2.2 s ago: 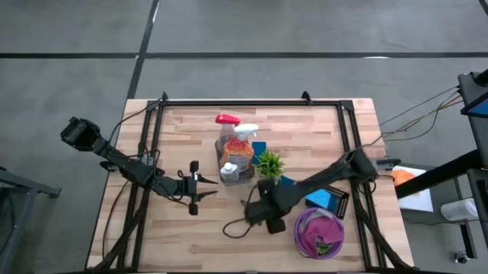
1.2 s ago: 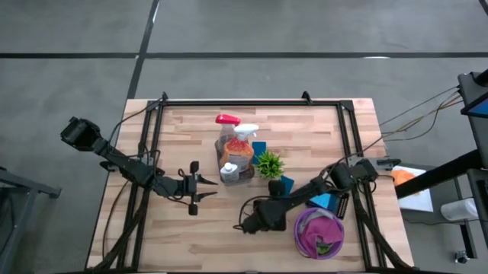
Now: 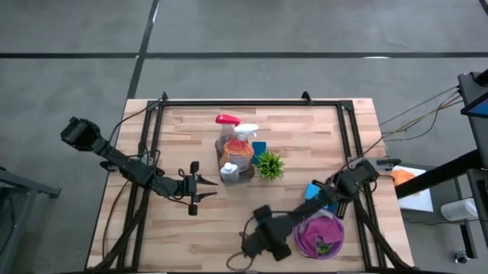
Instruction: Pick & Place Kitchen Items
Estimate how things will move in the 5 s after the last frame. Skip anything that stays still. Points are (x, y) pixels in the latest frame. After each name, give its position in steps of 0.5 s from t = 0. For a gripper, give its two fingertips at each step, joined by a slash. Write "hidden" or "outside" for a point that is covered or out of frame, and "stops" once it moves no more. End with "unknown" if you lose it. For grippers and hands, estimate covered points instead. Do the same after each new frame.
blue sponge: hidden (244, 227) (233, 232) (220, 238) (216, 238) (214, 236) (214, 234) (217, 228) (226, 226) (234, 225) (220, 217)
robot's left gripper: (217, 185)/(217, 193) (217, 187)/(217, 195) (213, 206)/(210, 213) (210, 214)/(206, 222) (207, 217)/(203, 227) (211, 220)/(205, 234) (213, 232)/(213, 233) (217, 223)/(217, 223) (221, 215)/(221, 215) (233, 221)/(233, 221) (225, 217)/(225, 217)
robot's right gripper: (271, 232)/(271, 232) (255, 238)/(255, 238) (245, 241)/(245, 241) (233, 248)/(233, 248) (230, 248)/(230, 248) (228, 245)/(228, 245) (229, 244)/(229, 244) (228, 236)/(227, 232) (231, 247)/(228, 232) (245, 232)/(247, 217) outside/(228, 257)

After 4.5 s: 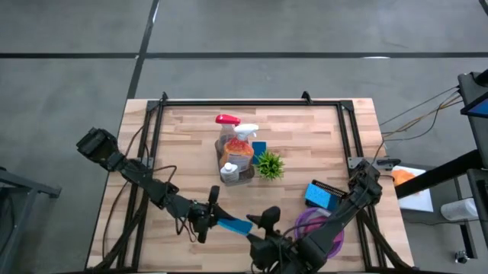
blue sponge: (234, 225) (220, 217) (213, 212) (211, 209) (213, 209) (214, 209) (217, 213) (232, 221) (265, 205) (302, 179) (328, 174)
robot's left gripper: (233, 221)/(233, 221) (225, 217)/(225, 217) (210, 209)/(210, 209) (212, 205)/(212, 205) (215, 203)/(215, 203) (215, 202)/(215, 202) (214, 210)/(212, 214) (212, 206)/(210, 215) (211, 205)/(208, 214) (211, 200)/(208, 208) (212, 179)/(211, 187)
robot's right gripper: (245, 232)/(247, 217) outside/(228, 257) outside/(211, 262) (239, 225)/(238, 206) (228, 216)/(229, 198) (217, 210)/(218, 199) (221, 214)/(221, 214) (228, 232)/(228, 232) (266, 207)/(266, 207) (304, 174)/(304, 174) (331, 178)/(331, 178)

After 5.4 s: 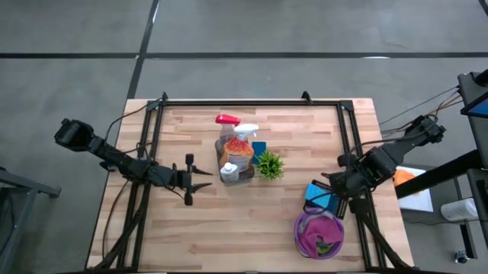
robot's left gripper: (212, 175)/(212, 184) (211, 176)/(211, 184) (211, 176)/(211, 184) (211, 176)/(211, 184) (211, 176)/(211, 184) (211, 176)/(211, 184) (211, 176)/(210, 184) (212, 181)/(210, 190) (196, 174)/(194, 183) (193, 167)/(193, 176) (194, 167)/(193, 176)
robot's right gripper: (345, 192)/(345, 192) (345, 190)/(345, 190) (342, 203)/(342, 203) (339, 205)/(339, 205) (335, 202)/(333, 201) (334, 199)/(322, 189) (329, 193)/(318, 181) (287, 187)/(285, 169) (277, 166)/(278, 148) (270, 134)/(274, 121) (266, 126)/(268, 119)

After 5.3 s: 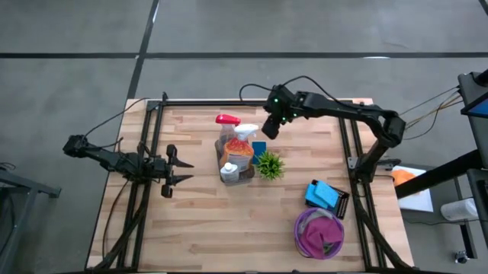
robot's right gripper: (264, 125)/(267, 119) (265, 126)/(266, 126) (265, 129)/(265, 129) (248, 111)/(248, 111) (246, 141)/(247, 141) (247, 167)/(247, 167) (264, 163)/(264, 163) (273, 151)/(273, 151) (271, 136)/(271, 136) (265, 134)/(265, 134) (261, 140)/(261, 140)

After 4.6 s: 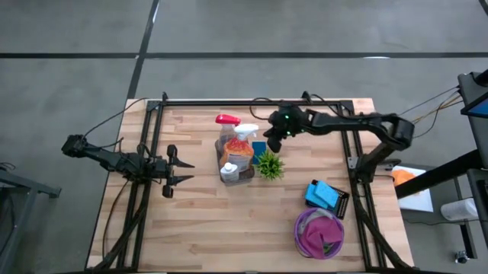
blue sponge: (258, 152) (258, 152) (258, 152) (258, 152) (258, 152) (258, 152) (261, 152) (264, 151) (275, 145) (280, 142) (280, 142)
robot's right gripper: (263, 135)/(263, 135) (261, 140)/(261, 140) (262, 144)/(262, 144) (263, 145)/(263, 145) (269, 154)/(269, 153) (262, 143)/(262, 143) (261, 145)/(261, 145) (267, 145)/(267, 145) (278, 137)/(278, 137) (284, 126)/(284, 126) (294, 110)/(294, 110)

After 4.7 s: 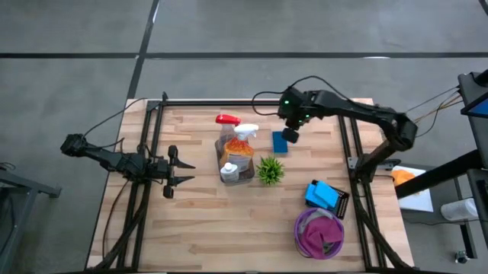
blue sponge: (280, 142) (280, 142) (280, 142) (280, 142) (280, 142) (283, 146) (285, 146) (286, 146) (286, 146) (287, 148) (287, 151)
robot's right gripper: (284, 124)/(284, 124) (294, 120)/(294, 120) (288, 143)/(288, 130) (284, 148)/(284, 136) (283, 151)/(283, 139) (287, 149)/(287, 149) (297, 147)/(297, 147) (292, 141)/(292, 141) (290, 153)/(291, 143) stops

